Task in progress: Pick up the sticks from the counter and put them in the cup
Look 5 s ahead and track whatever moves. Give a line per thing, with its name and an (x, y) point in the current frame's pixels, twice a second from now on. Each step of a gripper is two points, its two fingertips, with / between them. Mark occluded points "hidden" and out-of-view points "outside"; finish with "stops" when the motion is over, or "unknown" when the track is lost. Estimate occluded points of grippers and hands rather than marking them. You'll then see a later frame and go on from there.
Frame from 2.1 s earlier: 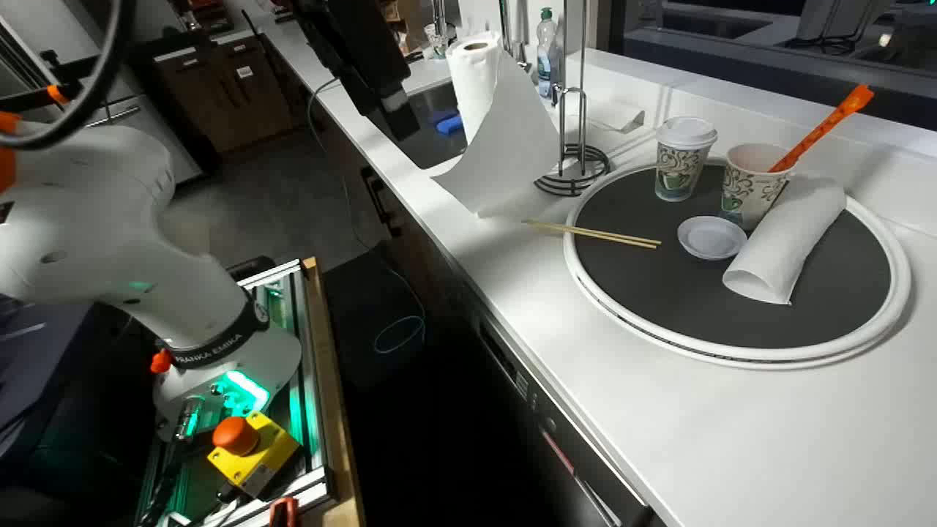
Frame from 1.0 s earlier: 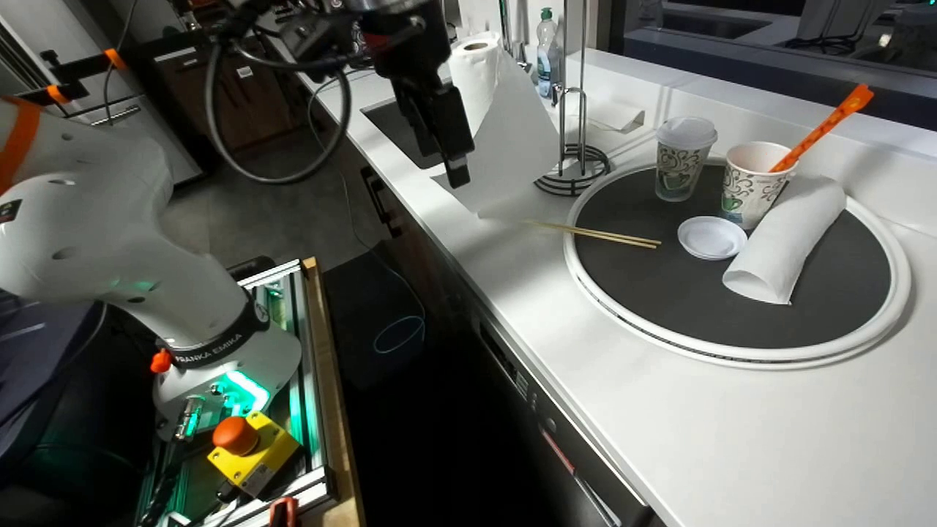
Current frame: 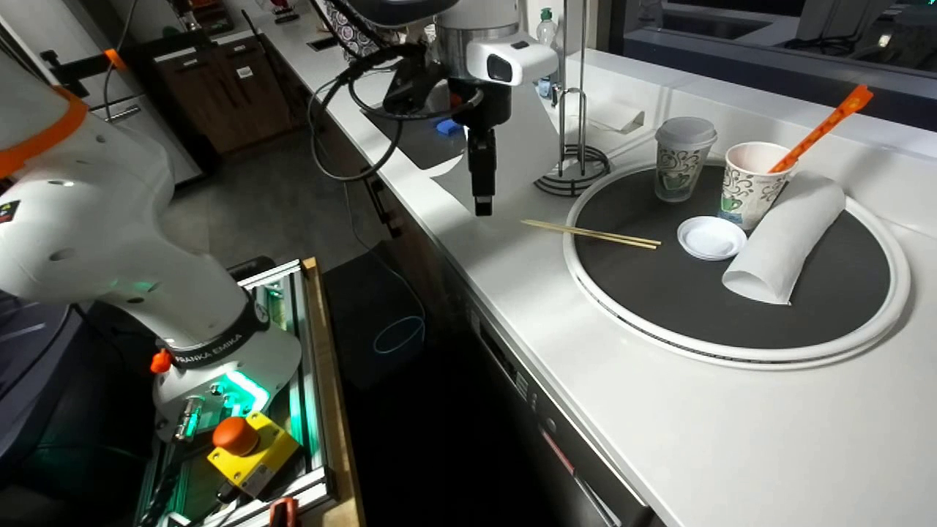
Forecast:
wooden chopstick: (591, 231) (591, 231) (591, 231) (591, 231) (591, 231) (591, 231) (593, 230) (602, 216) (628, 167) (657, 143) (686, 123)
wooden chopstick: (590, 234) (590, 234) (590, 234) (590, 234) (590, 234) (590, 234) (591, 232) (599, 218) (625, 172) (654, 148) (683, 127)
gripper: (485, 214)/(482, 183) (499, 230)/(513, 204) (505, 225)/(523, 200) (516, 233)/(534, 207) (517, 243)/(536, 217) (522, 244)/(535, 226) (530, 238)/(533, 234) (537, 219)/(538, 218) (549, 190)/(549, 187) (563, 203)/(562, 201) (576, 193)/(576, 190)

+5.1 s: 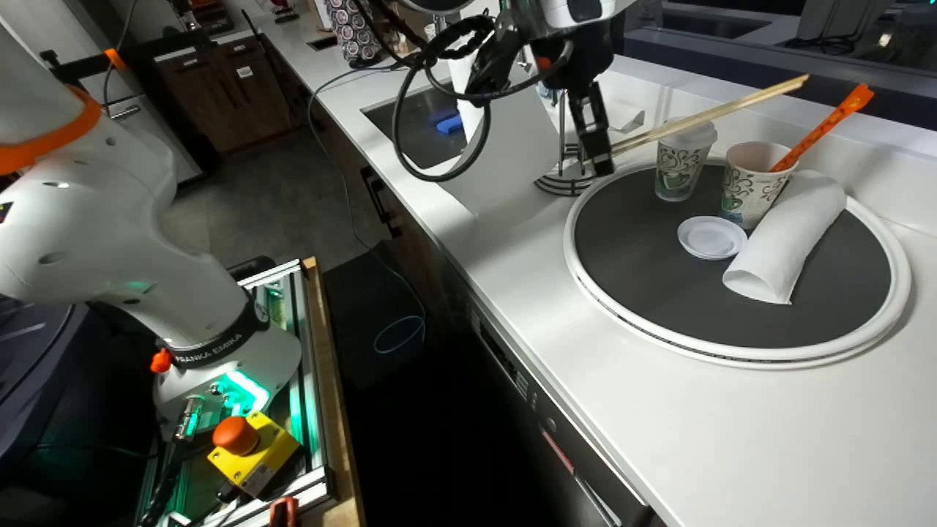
wooden chopstick: (694, 117) (788, 51) (829, 42) (839, 41) (852, 55) (845, 52) (838, 47) (829, 56) (833, 67) (840, 77) (830, 105)
wooden chopstick: (691, 122) (788, 56) (829, 47) (839, 47) (852, 60) (845, 58) (838, 53) (829, 60) (833, 70) (840, 80) (839, 127)
gripper: (606, 175)/(605, 172) (711, 131)/(709, 129) (767, 119)/(765, 117) (776, 104)/(775, 102) (780, 136)/(779, 134) (797, 117)/(796, 115) (783, 119)/(782, 117) (777, 126)/(776, 124) (777, 140)/(777, 139) (772, 147)/(771, 146) (775, 147)/(775, 146)

